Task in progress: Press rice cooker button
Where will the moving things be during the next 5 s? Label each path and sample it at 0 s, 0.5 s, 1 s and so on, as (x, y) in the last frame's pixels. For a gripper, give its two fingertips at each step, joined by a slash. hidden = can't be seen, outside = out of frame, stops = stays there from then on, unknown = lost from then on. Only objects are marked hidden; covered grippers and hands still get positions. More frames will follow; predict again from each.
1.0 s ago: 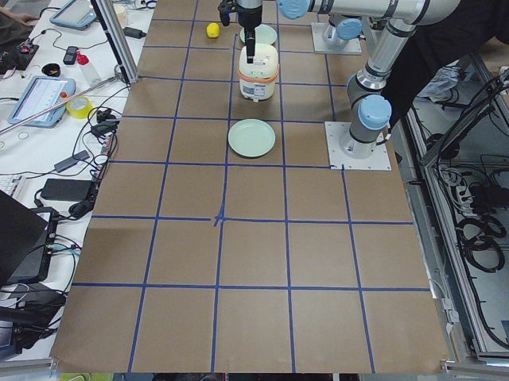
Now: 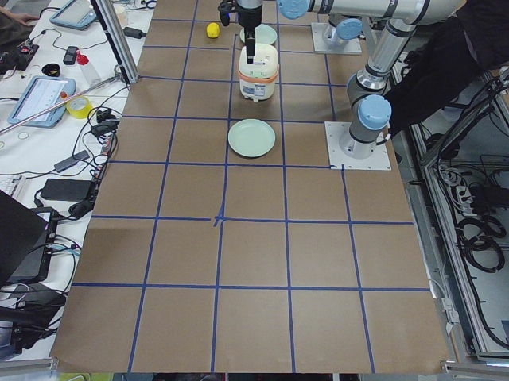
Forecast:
right gripper: outside outside outside outside outside (262, 33)/(262, 31) (262, 35)/(262, 34) (262, 41)/(262, 39) (260, 42)/(260, 41) stops

